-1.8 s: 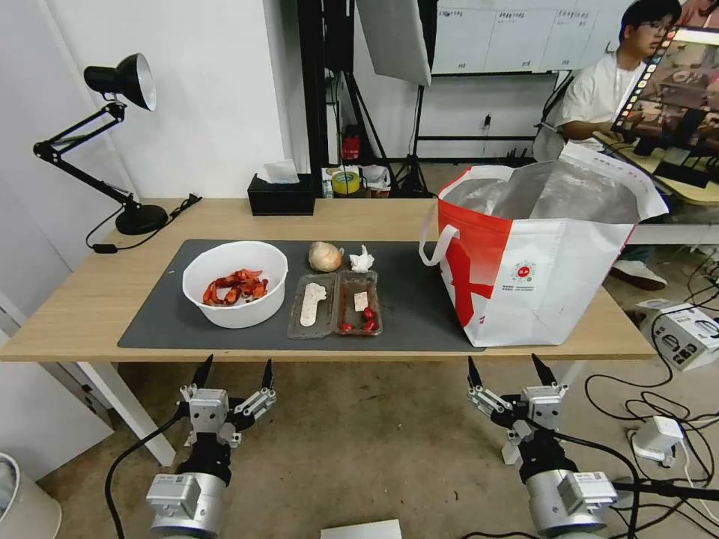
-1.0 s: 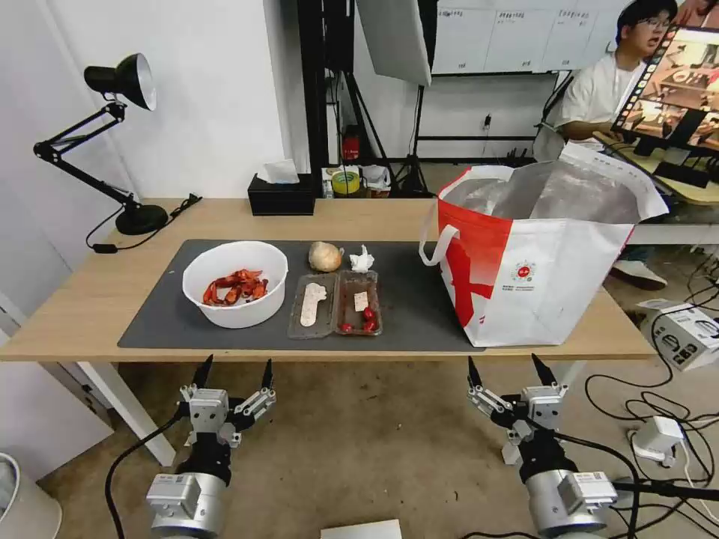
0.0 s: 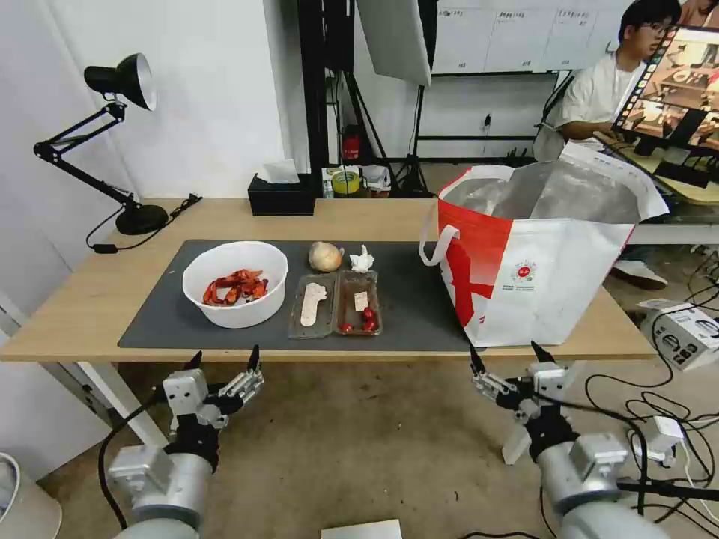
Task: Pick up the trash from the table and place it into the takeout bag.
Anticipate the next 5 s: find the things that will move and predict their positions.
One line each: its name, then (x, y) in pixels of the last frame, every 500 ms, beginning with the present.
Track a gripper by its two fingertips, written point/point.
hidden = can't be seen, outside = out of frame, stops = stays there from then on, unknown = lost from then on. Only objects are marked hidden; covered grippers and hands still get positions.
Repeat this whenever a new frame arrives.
robot's left gripper: (199, 356)/(258, 347) (207, 353)/(263, 343) (211, 355)/(265, 343) (238, 357)/(277, 333) (286, 356)/(310, 322) (313, 350)/(336, 316) (324, 345)/(347, 310) (326, 344)/(348, 310) (318, 340)/(340, 306) stops
robot's right gripper: (531, 345)/(472, 350) (522, 341)/(466, 350) (515, 341)/(460, 350) (509, 339)/(454, 349) (509, 341)/(454, 351) (515, 343)/(460, 353) (519, 345)/(463, 353) (519, 347)/(464, 355) (516, 350)/(461, 357) (513, 353)/(459, 360) (510, 355)/(456, 362)

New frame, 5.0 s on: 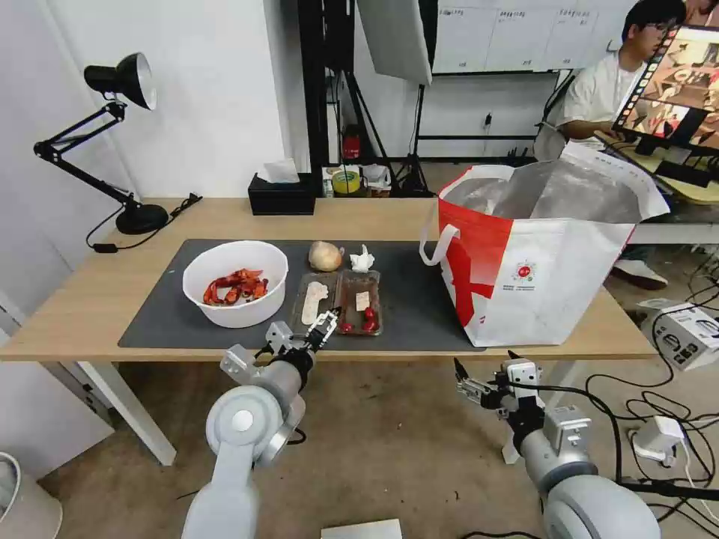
clear plastic clamshell food container: (337, 303) (337, 303) (341, 301) (345, 299) (349, 299) (354, 300) (358, 301) stops
robot's left gripper: (319, 342)/(340, 308) (317, 338)/(337, 303) (315, 323)/(332, 287) (310, 311)/(326, 276) (306, 305)/(323, 270) (323, 306)/(342, 271) (338, 304)/(363, 274) (332, 281)/(367, 276) (355, 273)/(368, 279) (368, 307)/(368, 308) (362, 311)/(362, 311)
robot's right gripper: (510, 355)/(456, 362) (509, 356)/(456, 362) (508, 357)/(454, 364) (507, 359)/(453, 366) (505, 361)/(451, 368) (509, 361)/(455, 367) (524, 369)/(467, 373) (525, 372)/(467, 373) (515, 363)/(461, 364) (488, 336)/(444, 330) (454, 312)/(425, 293)

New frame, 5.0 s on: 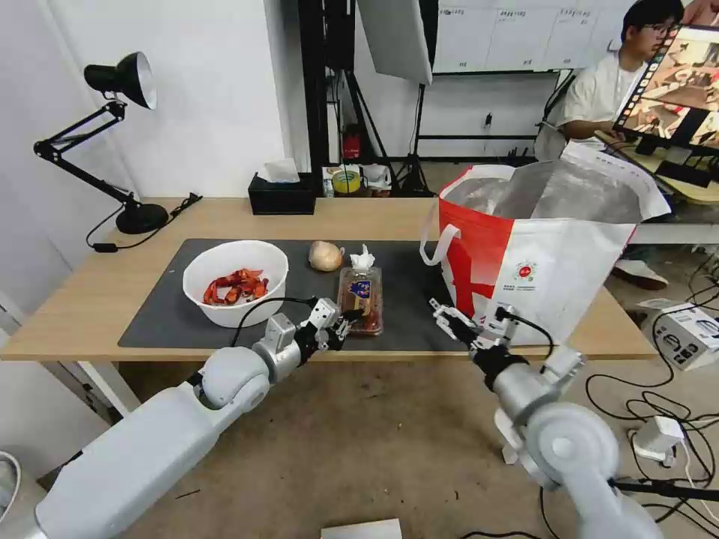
clear plastic clamshell food container: (359, 301) (359, 301) (359, 301) (359, 301) (359, 301) (357, 301) (354, 302) (353, 302) (358, 297) (383, 247) (428, 188)
robot's left gripper: (362, 311)/(362, 311) (360, 313)/(360, 313) (360, 312)/(360, 313) (358, 311)/(358, 311) (356, 309)/(356, 309) (359, 311)/(359, 311) (356, 307)/(356, 307) (345, 310)/(345, 310) (316, 307)/(322, 311) (288, 296)/(316, 314) (278, 304)/(315, 333)
robot's right gripper: (454, 312)/(425, 293) (420, 307)/(396, 285) (395, 296)/(369, 273) (378, 300)/(350, 279) (373, 298)/(344, 278) (366, 303)/(341, 288) (362, 304)/(353, 299) (358, 299)/(358, 299) (363, 292)/(363, 292) (379, 252)/(379, 252) (437, 173)/(437, 173)

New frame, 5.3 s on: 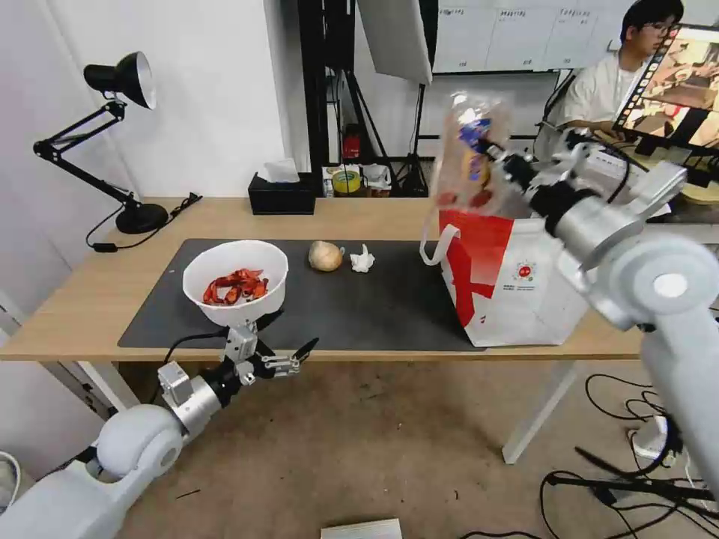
clear plastic clamshell food container: (471, 154) (534, 154) (518, 184) (504, 200) hidden hidden hidden hidden hidden hidden hidden
robot's left gripper: (282, 314)/(318, 342) (288, 310)/(324, 339) (291, 309)/(327, 338) (295, 309)/(331, 338) (293, 306)/(330, 335) (290, 304)/(327, 332) (284, 301)/(321, 329) (275, 311)/(312, 339) (267, 318)/(304, 346) (256, 328)/(293, 355) (244, 331)/(283, 357)
robot's right gripper: (496, 138)/(496, 138) (546, 145)/(546, 144) (521, 184)/(521, 184) (515, 192)/(515, 192) (521, 193)/(502, 178) (513, 176)/(477, 160) (476, 199)/(432, 210) (451, 263)/(410, 284) (452, 317)/(413, 335) (448, 336)/(408, 353) (458, 338)/(415, 350)

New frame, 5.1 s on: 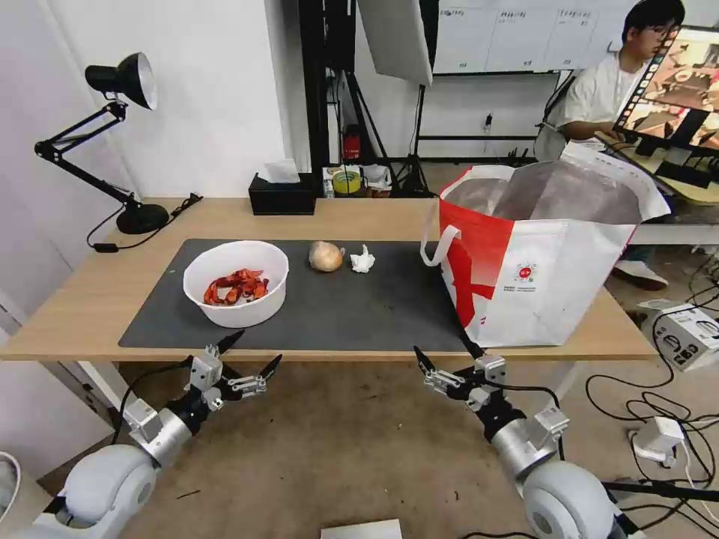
robot's right gripper: (460, 339)/(416, 350) (456, 335)/(413, 346) (430, 299)/(389, 310) (399, 267)/(358, 275) (390, 245)/(350, 248) (384, 248)/(346, 249) (381, 250)/(343, 253) (386, 252)/(348, 253) (386, 256)/(348, 257) (385, 257)/(348, 259) (389, 259)/(352, 262)

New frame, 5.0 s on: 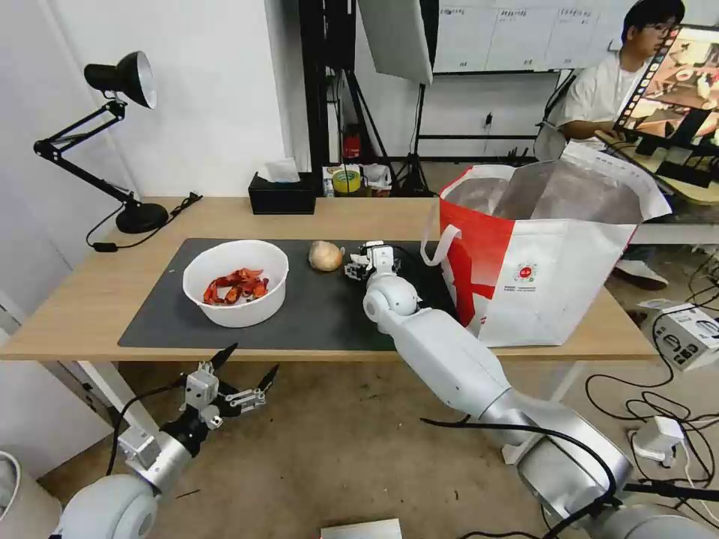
crumpled white tissue: (362, 260) (366, 258) (371, 256) (372, 252) (375, 242) (386, 225) (406, 205) (454, 171) (508, 144) (531, 168) (518, 207)
robot's left gripper: (235, 346)/(278, 368) (235, 350)/(279, 371) (237, 352)/(281, 374) (239, 356)/(283, 377) (231, 356)/(276, 378) (227, 360)/(273, 381) (225, 360)/(271, 381) (228, 361)/(275, 383) (234, 359)/(280, 382) (237, 355)/(284, 379) (238, 353)/(284, 378)
robot's right gripper: (389, 259)/(352, 262) (383, 260)/(360, 262) (378, 258)/(369, 259) (373, 261)/(373, 261) (374, 246)/(374, 246) (376, 238)/(376, 238) (406, 214)/(406, 214) (443, 175)/(443, 175) (508, 153)/(508, 153) (538, 171)/(534, 171) (562, 171)/(526, 170)

